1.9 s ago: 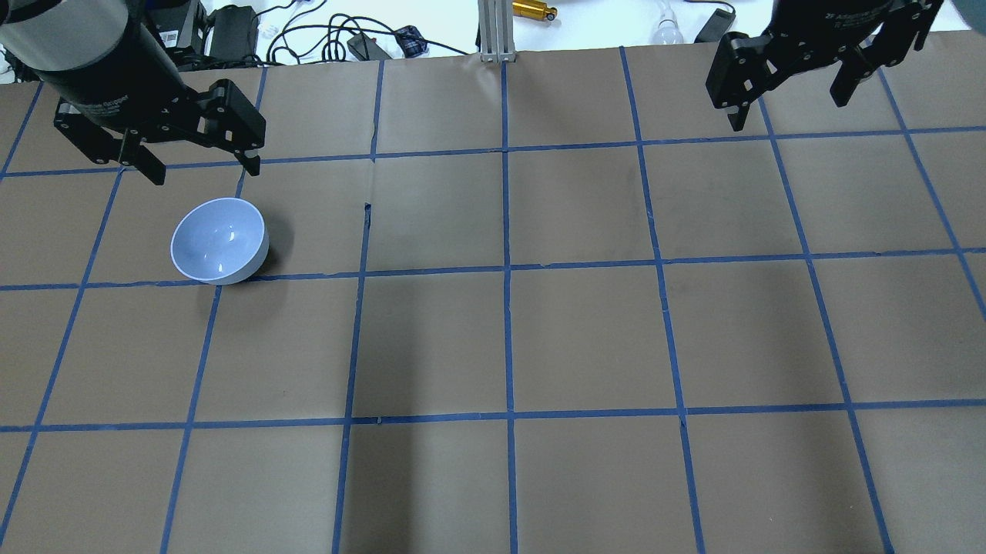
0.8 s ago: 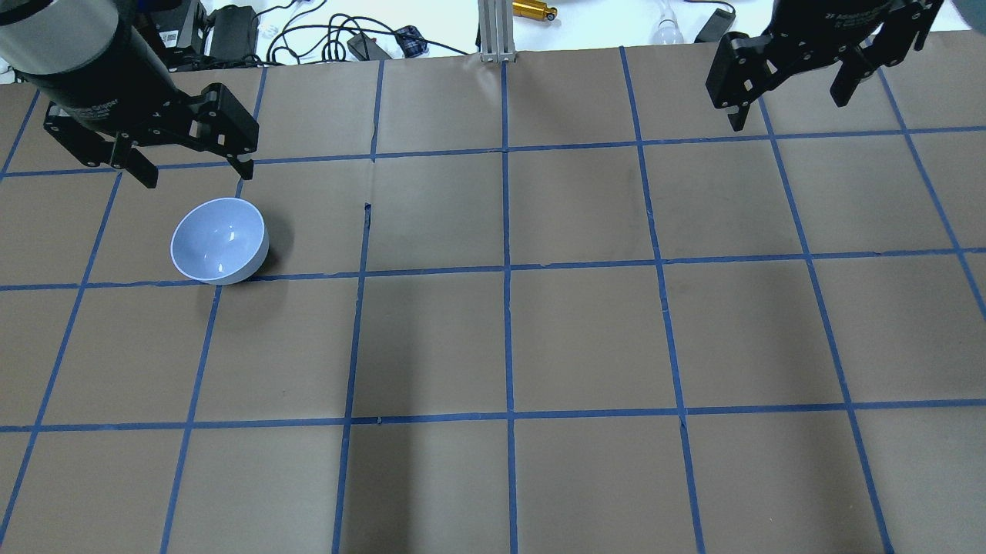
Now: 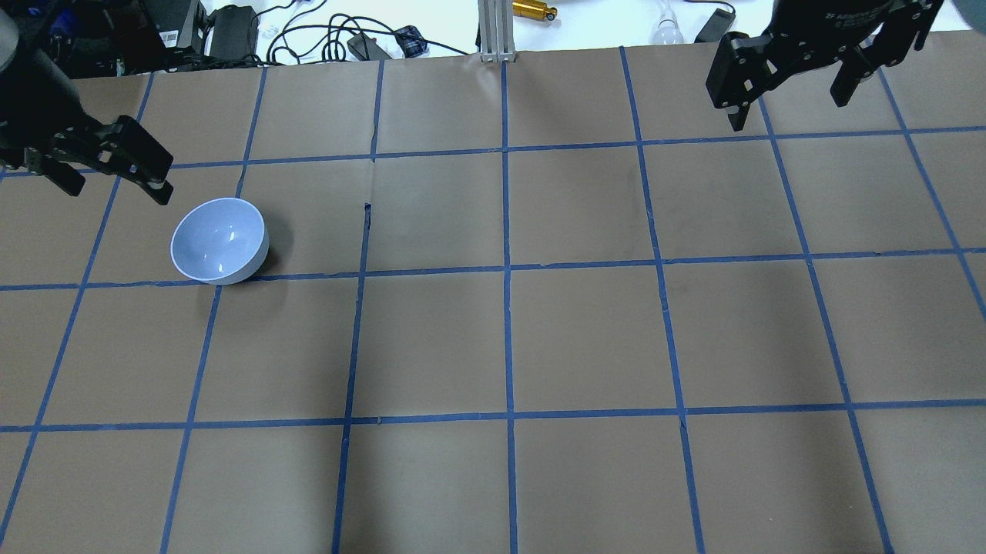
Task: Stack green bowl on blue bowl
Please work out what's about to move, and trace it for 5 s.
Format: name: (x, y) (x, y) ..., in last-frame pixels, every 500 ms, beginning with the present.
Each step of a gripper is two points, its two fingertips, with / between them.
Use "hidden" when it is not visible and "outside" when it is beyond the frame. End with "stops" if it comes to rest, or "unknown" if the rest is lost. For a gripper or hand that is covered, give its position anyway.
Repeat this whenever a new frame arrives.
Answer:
left gripper: (74, 192)/(163, 202) (28, 214)/(109, 231) outside outside outside outside outside outside outside outside outside

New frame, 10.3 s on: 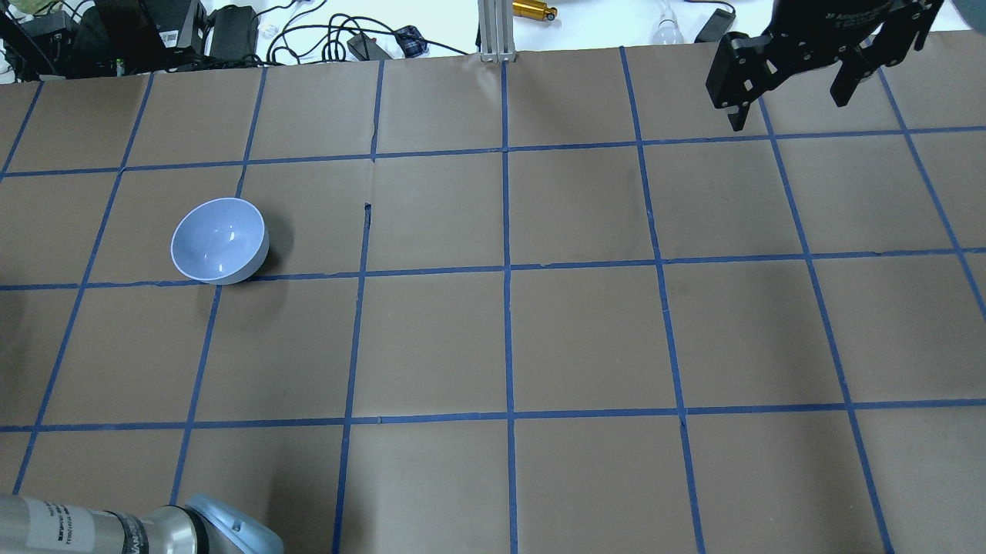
green bowl: hidden (3, 165) (69, 173) (143, 183) (194, 198) (210, 220) (215, 228) (215, 239) stops
left gripper: outside outside outside outside (168, 226)/(174, 243) (186, 249)/(193, 265) (193, 254)/(197, 273) (195, 242)/(188, 284) (180, 211)/(178, 271) (173, 180)/(187, 238) (172, 166)/(209, 214)

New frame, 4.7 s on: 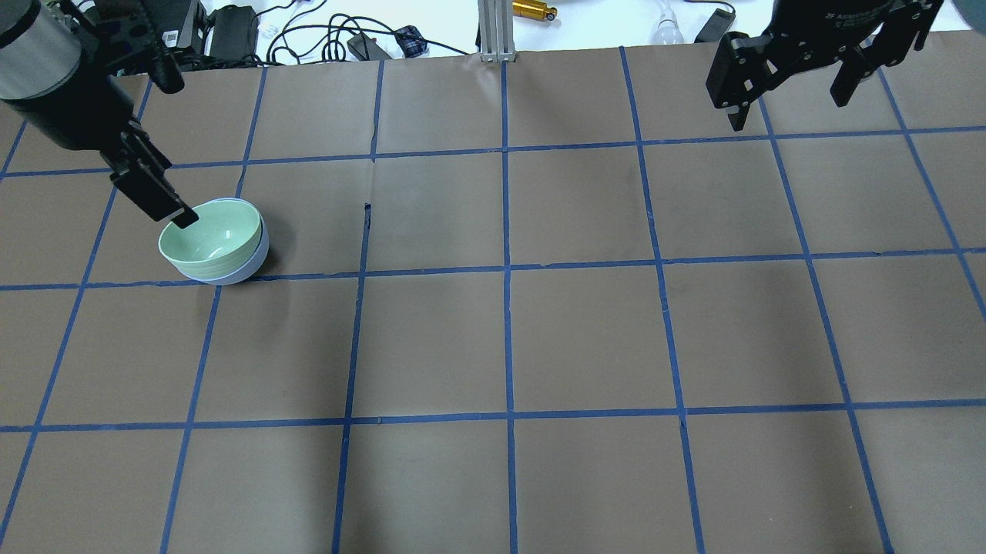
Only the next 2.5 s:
left gripper: (169, 166)/(191, 223) (171, 167)/(223, 204) (166, 173)/(252, 181) (174, 174)/(265, 174) stops

